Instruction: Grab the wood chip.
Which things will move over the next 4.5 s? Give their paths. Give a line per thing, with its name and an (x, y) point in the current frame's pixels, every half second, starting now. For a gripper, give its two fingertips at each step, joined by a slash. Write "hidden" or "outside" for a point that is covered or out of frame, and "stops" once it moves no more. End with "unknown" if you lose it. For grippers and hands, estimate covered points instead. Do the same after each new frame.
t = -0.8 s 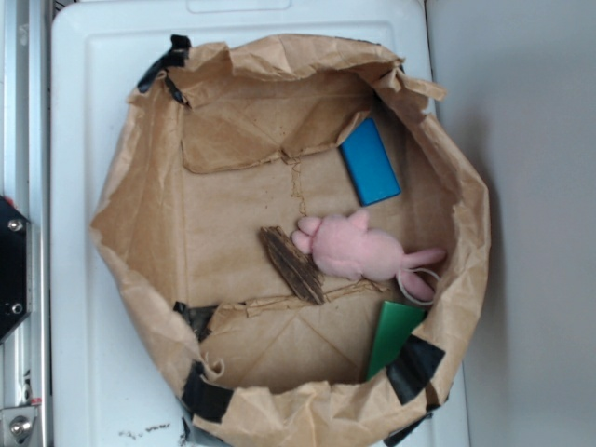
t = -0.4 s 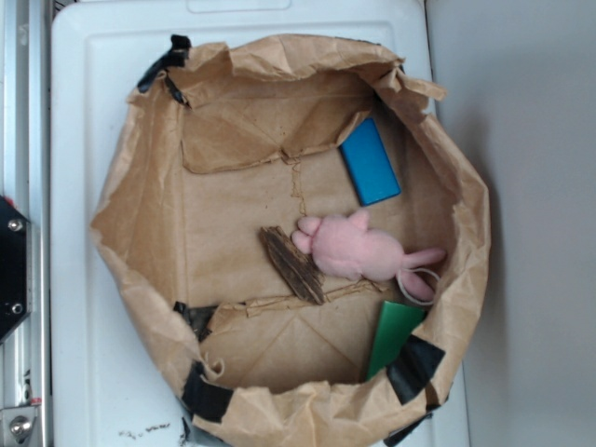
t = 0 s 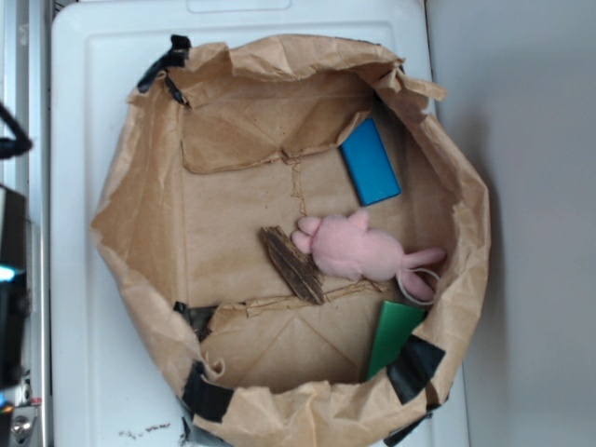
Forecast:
brown wood chip: (292, 265) (292, 265) (292, 265) (292, 265) (292, 265) (292, 265) (294, 264) (298, 259) (311, 270) (324, 275)
black robot gripper: outside outside (110, 287)/(185, 281) (208, 271)/(282, 262) (303, 272)/(374, 263) (278, 268)/(338, 257) (272, 259)/(320, 248) (281, 259)/(316, 249) (293, 263)/(321, 252) (293, 255)/(325, 238)

